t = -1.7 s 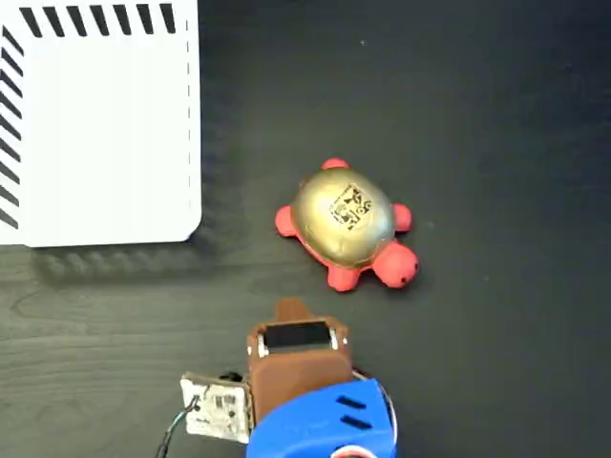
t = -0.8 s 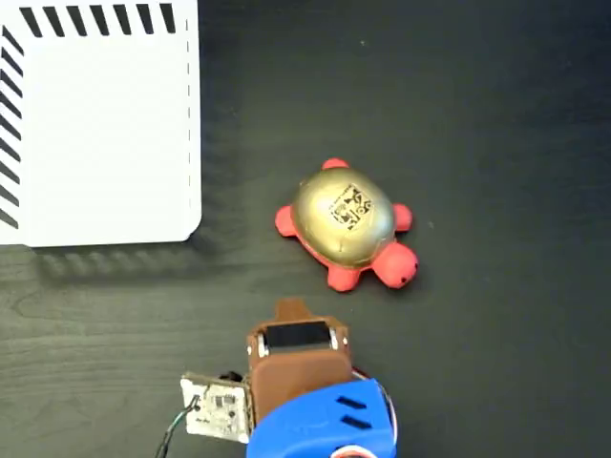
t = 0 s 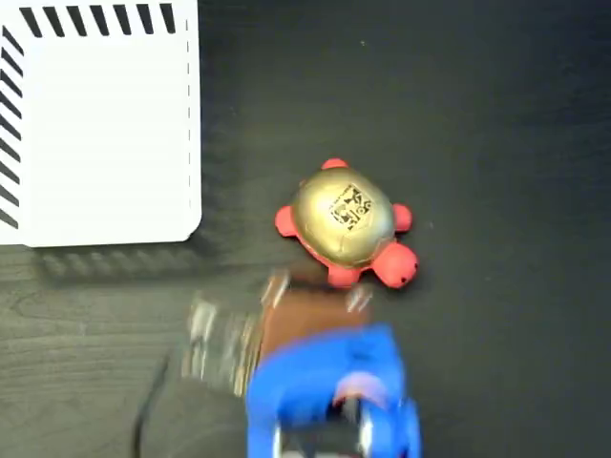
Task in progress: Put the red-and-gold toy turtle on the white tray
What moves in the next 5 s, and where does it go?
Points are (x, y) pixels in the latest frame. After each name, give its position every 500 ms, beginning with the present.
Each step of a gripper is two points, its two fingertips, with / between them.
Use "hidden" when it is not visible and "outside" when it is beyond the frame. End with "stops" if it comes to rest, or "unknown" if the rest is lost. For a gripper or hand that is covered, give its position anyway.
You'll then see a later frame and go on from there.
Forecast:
red-and-gold toy turtle: (347, 223) (347, 223) (347, 223) (347, 223) (347, 223) (347, 223) (347, 223) (347, 223) (346, 226) (355, 218) (359, 199)
robot gripper: (315, 291)/(318, 281) (307, 273)/(319, 257) (301, 258)/(323, 233) (303, 259)/(351, 213) (301, 253)/(367, 191) (302, 243)/(369, 176) (309, 247)/(376, 180) (309, 248)/(374, 185) (313, 249)/(370, 191) (323, 240)/(377, 184) (326, 222)/(381, 164)

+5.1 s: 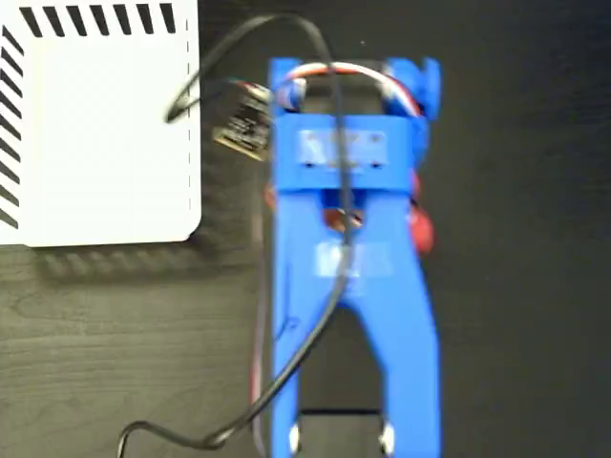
red-and-gold toy turtle: (356, 192) (170, 100) (119, 90) (85, 88) (86, 87) (97, 119) (104, 145) hidden hidden (104, 145) (104, 145)
robot gripper: (324, 216)/(377, 157) (145, 132)/(172, 62) (98, 127)/(115, 52) (67, 127)/(77, 50) (67, 127)/(76, 49) (70, 126)/(61, 30) (80, 117)/(57, 14) (74, 61)/(60, 6) (127, 64)/(121, 51) (225, 156)/(221, 145) (263, 246)/(261, 237)

